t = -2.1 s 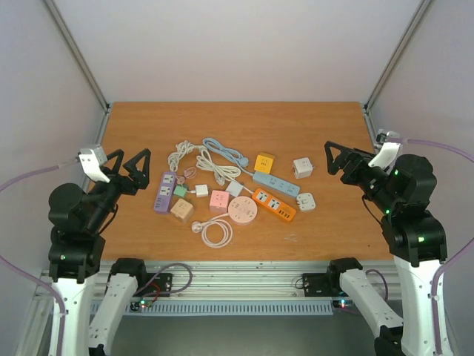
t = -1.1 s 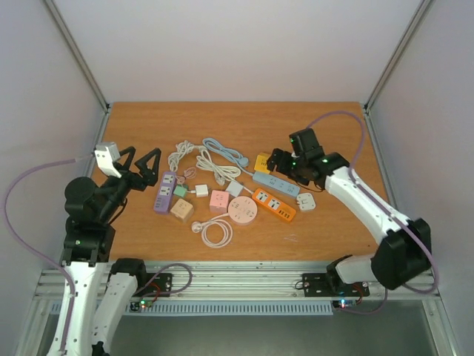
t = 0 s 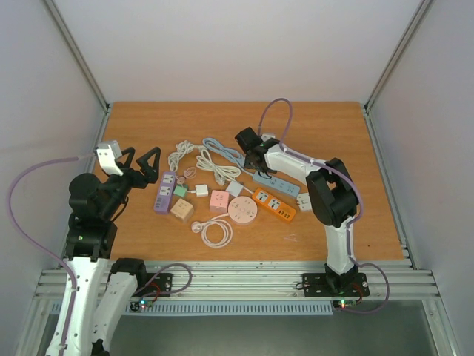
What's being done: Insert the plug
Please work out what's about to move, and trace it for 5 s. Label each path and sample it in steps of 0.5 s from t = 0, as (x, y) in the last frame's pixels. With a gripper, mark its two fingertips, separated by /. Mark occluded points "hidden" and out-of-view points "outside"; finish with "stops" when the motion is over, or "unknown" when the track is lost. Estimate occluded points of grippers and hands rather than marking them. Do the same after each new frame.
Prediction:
yellow cube socket: hidden hidden (238, 154) (218, 152) (214, 155) (212, 158) (210, 162) (209, 160) (208, 157) (208, 157) (226, 160)
robot's left gripper: (134, 149)/(159, 150) (143, 147)/(166, 149) (177, 153)/(192, 149) (190, 166)/(197, 155) (202, 165)/(204, 152) (206, 162)/(206, 151) (207, 163)/(206, 150) (208, 163)/(208, 155) (206, 159)/(205, 147) (205, 160)/(204, 148) (203, 169)/(205, 152)
robot's right gripper: (253, 162)/(270, 159) (254, 159)/(270, 156) (234, 158)/(245, 154) (220, 154)/(225, 153) (217, 159)/(220, 159) (216, 164)/(219, 164) (215, 162)/(218, 163) (214, 164)/(217, 165) (209, 161)/(219, 163) (206, 156)/(216, 160) (217, 159)/(229, 162)

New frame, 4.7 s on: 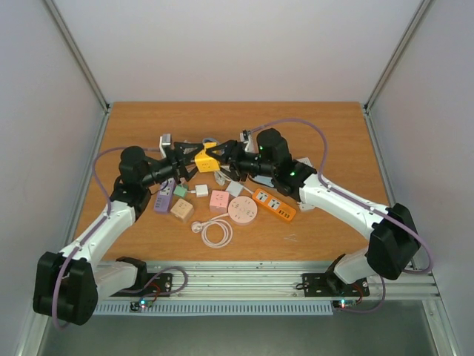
yellow cube socket: (207, 157) (243, 162) (264, 173) (275, 177) (275, 176) (276, 176) (277, 176) (276, 177) (274, 176) (272, 175) (270, 173)
robot's left gripper: (205, 161)/(204, 148) (197, 174)/(205, 158) (166, 161)/(188, 155) (156, 167)/(181, 162) (155, 168)/(180, 162) stops
robot's right gripper: (206, 155)/(215, 160) (240, 161)/(255, 163) (265, 177)/(282, 174) (268, 175)/(284, 172) (267, 174)/(284, 171) (268, 173)/(285, 171) (269, 174)/(286, 174) (268, 176)/(285, 176) (266, 178)/(283, 178) (264, 174)/(280, 174) (252, 166)/(277, 169)

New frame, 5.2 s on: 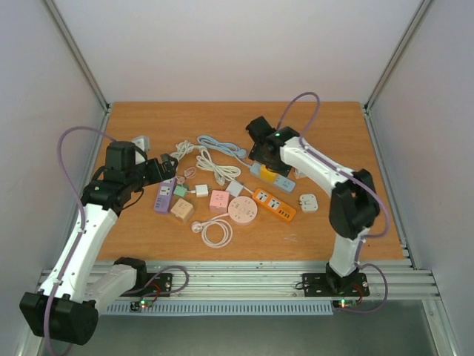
white cube socket: (302, 168) (302, 168) (303, 168) (303, 169) (296, 169) (288, 170) (264, 165) (233, 158) (212, 145) stops
robot's left gripper: (153, 169)/(177, 163) (158, 168)/(182, 163) (159, 168)/(182, 162) (157, 168)/(181, 162) (158, 167)/(181, 161) (163, 166)/(184, 162) (182, 167)/(199, 161) (199, 160)/(207, 152) (203, 150)/(204, 142) stops
robot's right gripper: (257, 159)/(284, 162) (293, 160)/(319, 167) (290, 163)/(314, 171) (295, 164)/(311, 169) (293, 163)/(308, 169) (284, 171)/(299, 175) (259, 174)/(272, 169) (231, 164)/(236, 155) (218, 159)/(219, 151) (216, 160)/(216, 151) (219, 160)/(230, 141)

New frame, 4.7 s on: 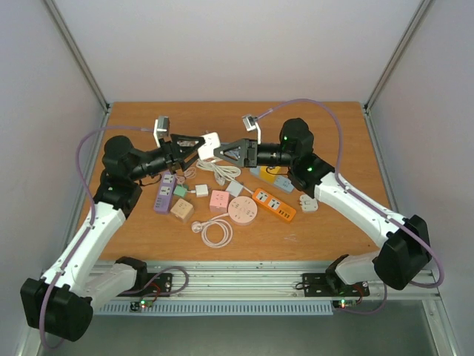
white cube socket: (210, 146) (208, 145) (206, 147) (205, 149) (248, 153) (286, 170) (294, 181) (290, 181) (287, 177) stops
robot's left gripper: (204, 149)/(204, 142) (202, 150)/(202, 137) (201, 158)/(200, 142) (199, 161)/(196, 141) (184, 165)/(194, 147) (150, 158)/(176, 156) (150, 162)/(177, 163) (148, 162)/(176, 163) (145, 161)/(173, 162) stops
robot's right gripper: (215, 160)/(218, 148) (210, 170)/(226, 143) (195, 166)/(214, 140) (194, 155)/(207, 138) (233, 155)/(250, 144) (281, 169)/(300, 167) (289, 177)/(307, 179) (282, 177)/(299, 180) (279, 171)/(296, 175) stops

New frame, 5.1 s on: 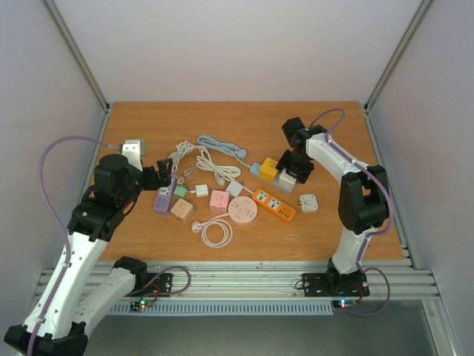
robot's right gripper: (280, 173)/(297, 177) (279, 174)/(295, 178) (279, 175)/(295, 178) (279, 176)/(295, 179) (279, 174)/(299, 177) (281, 171)/(297, 174) (281, 170)/(296, 173) (278, 176)/(296, 180) (279, 176)/(295, 179) (281, 171)/(301, 173) (292, 168)/(315, 170)

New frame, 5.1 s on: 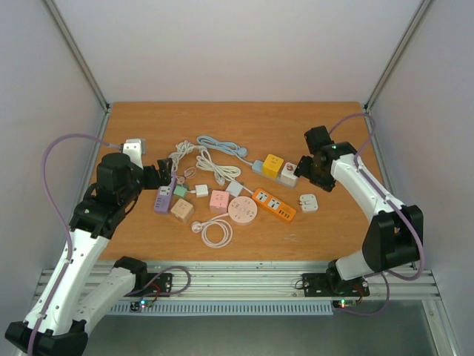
flat white plug adapter: (309, 203) (309, 203) (309, 203) (307, 202) (304, 198) hidden hidden (226, 177) (224, 177) (222, 177) (227, 167)
robot's left gripper: (143, 162)/(172, 162) (146, 162)/(174, 163) (148, 162)/(176, 163) (148, 162)/(176, 163) (148, 162)/(176, 163) (153, 163)/(180, 164) (180, 169)/(201, 168) (202, 176)/(215, 166) (213, 174)/(221, 167) (219, 178)/(220, 178) (218, 169)/(220, 169)
robot's right gripper: (299, 176)/(322, 179) (303, 198)/(324, 205) (297, 198)/(317, 206) (296, 201)/(317, 207) (298, 198)/(317, 202) (286, 194)/(307, 194) (256, 191)/(275, 184) (226, 191)/(238, 177) (219, 193)/(229, 178) (218, 192)/(228, 178) (223, 188)/(236, 166)

